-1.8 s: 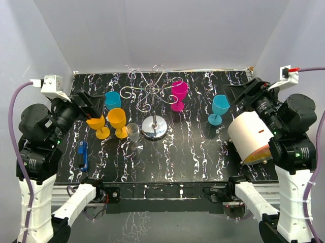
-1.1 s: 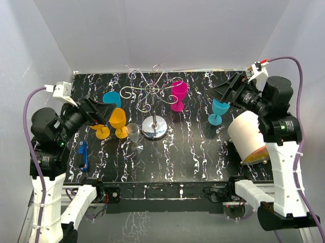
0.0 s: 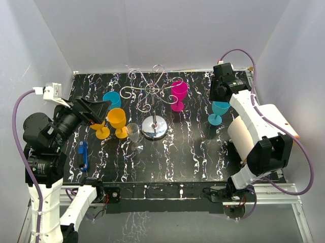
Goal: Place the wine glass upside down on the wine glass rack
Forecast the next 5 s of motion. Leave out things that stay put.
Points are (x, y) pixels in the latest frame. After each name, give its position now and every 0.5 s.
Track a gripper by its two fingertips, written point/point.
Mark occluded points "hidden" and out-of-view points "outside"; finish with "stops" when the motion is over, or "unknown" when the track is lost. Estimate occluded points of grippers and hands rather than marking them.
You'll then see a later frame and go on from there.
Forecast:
blue plastic wine glass: (219, 109) (218, 110) (215, 110) (224, 98) (232, 85) (228, 75) (214, 67) (209, 68) (205, 68) (200, 74) (191, 88)
robot's left gripper: (93, 100)/(110, 100) (92, 95)/(109, 94) (96, 93)/(113, 96) (116, 87)/(124, 97) (150, 80)/(152, 82) (179, 75)/(183, 70) (195, 71)/(197, 66) (190, 61)/(191, 56) (187, 53)/(187, 52) (186, 51)/(186, 50) (182, 55)/(183, 55)
robot's right gripper: (212, 99)/(218, 100) (213, 104)/(214, 104) (210, 103)/(211, 103) (216, 89)/(217, 89) (231, 85)/(232, 86) (238, 74)/(238, 74) (227, 71)/(227, 71) (219, 75)/(219, 74) (215, 79)/(215, 79) (212, 84)/(213, 83) (213, 93)/(218, 87)

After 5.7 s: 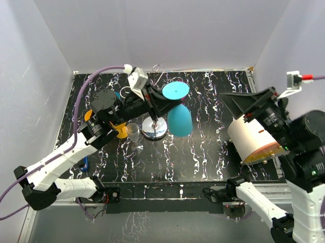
blue plastic wine glass: (178, 110) (174, 117) (176, 119) (176, 121) (177, 120) (181, 115) (182, 111) (177, 105) (168, 106) (167, 106) (170, 107)
robot's left gripper: (180, 98)/(181, 99) (178, 110)/(179, 112) (181, 112)/(182, 113) (182, 114)/(182, 116) (182, 115)/(183, 117) (168, 111)/(176, 123) (145, 101)/(158, 110) (126, 97)/(143, 102) (118, 97)/(136, 100) stops
robot's right gripper: (218, 92)/(225, 92) (196, 104)/(200, 105) (189, 103)/(190, 106) (187, 105)/(187, 108) (185, 108)/(185, 109) (185, 105)/(186, 106) (185, 98)/(185, 98) (180, 92)/(180, 93) (170, 93)/(170, 93) (170, 94)/(170, 95) (173, 96)/(174, 96)

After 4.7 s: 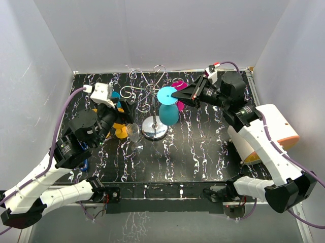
blue plastic wine glass: (168, 106) (172, 108) (175, 108) (173, 109) (170, 110) stops
clear champagne flute: (135, 137) (135, 137) (135, 137) (135, 137) (135, 137) (135, 137) (135, 137) (135, 138) (136, 139) (143, 138) (157, 134)
robot's left gripper: (119, 98)/(136, 102) (118, 100)/(136, 103) (116, 104)/(134, 107) (104, 118)/(121, 116) (115, 130)/(126, 127) (123, 132)/(129, 131) (123, 131)/(127, 130) (125, 133)/(128, 133) (125, 132)/(126, 131) (131, 131)/(132, 131) (145, 130)/(145, 130)
robot's right gripper: (172, 95)/(172, 95) (174, 96)/(175, 97) (176, 95)/(177, 96) (174, 92)/(177, 97) (177, 88)/(184, 97) (191, 86)/(197, 90) (191, 87)/(197, 91) (191, 87)/(197, 91) (191, 87)/(197, 91) (191, 89)/(196, 93) (193, 90)/(199, 94)

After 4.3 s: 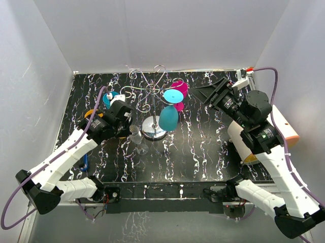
clear champagne flute: (137, 139) (151, 135) (165, 131) (178, 123) (183, 98) (184, 78) (186, 72) (186, 73) (187, 73) (192, 73) (203, 94)
robot's left gripper: (127, 131)/(127, 131) (139, 130)/(140, 130) (152, 130)/(153, 130) (160, 114)/(160, 114) (162, 89)/(163, 90) (162, 70)/(162, 70) (163, 67)/(164, 68) (164, 70)/(165, 70) (163, 70)/(169, 74) (150, 77)/(159, 83) (139, 86)/(150, 91)
robot's right gripper: (190, 89)/(196, 93) (193, 88)/(198, 93) (196, 92)/(201, 97) (201, 89)/(206, 92) (214, 75)/(216, 78) (212, 66)/(211, 76) (205, 63)/(203, 72) (203, 64)/(201, 68) (202, 65)/(201, 67) (209, 62)/(208, 64) (219, 74)/(220, 75)

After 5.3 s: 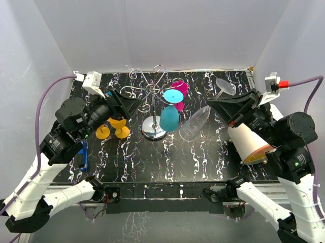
clear champagne flute: (202, 114) (196, 127) (189, 124) (194, 108) (198, 95) (196, 92) (189, 92) (182, 92) (177, 95) (176, 97) (175, 98)
robot's left gripper: (130, 99)/(142, 100) (112, 99)/(125, 97) (108, 102)/(122, 99) (108, 101)/(124, 98) (97, 96)/(115, 93) (101, 96)/(119, 94) (104, 96)/(121, 94) (106, 96)/(124, 94) (107, 96)/(125, 94) (113, 93)/(131, 92) (122, 92)/(140, 92)
robot's right gripper: (207, 99)/(208, 98) (195, 116)/(195, 114) (189, 112)/(189, 111) (196, 97)/(197, 97) (195, 83)/(196, 82) (195, 79)/(196, 78) (186, 81)/(187, 80) (179, 80)/(179, 79) (173, 83)/(173, 83) (172, 88)/(172, 87) (172, 90)/(172, 89)

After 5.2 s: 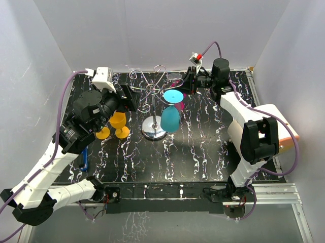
blue plastic wine glass: (171, 112) (169, 113) (168, 112) (166, 116) (166, 117) (167, 118) (165, 119) (165, 118) (162, 118) (159, 119) (158, 119)
clear champagne flute: (175, 98) (174, 99) (171, 100) (172, 101) (172, 103) (171, 105) (171, 106) (171, 106) (171, 109) stops
robot's left gripper: (123, 92)/(140, 93) (123, 92)/(141, 93) (124, 92)/(142, 93) (129, 92)/(146, 94) (134, 96)/(146, 97) (140, 96)/(147, 96) (142, 93)/(151, 94) (150, 87)/(154, 87) (153, 86)/(154, 86) (150, 86)/(151, 86) (150, 86)/(151, 86)
robot's right gripper: (172, 90)/(172, 89) (171, 89)/(171, 88) (168, 91)/(168, 90) (169, 94)/(170, 93) (169, 95)/(170, 94) (169, 97)/(169, 96) (169, 97)/(169, 96) (169, 98)/(169, 97) (169, 100)/(169, 99) (166, 102)/(166, 101) (166, 102)/(166, 101)

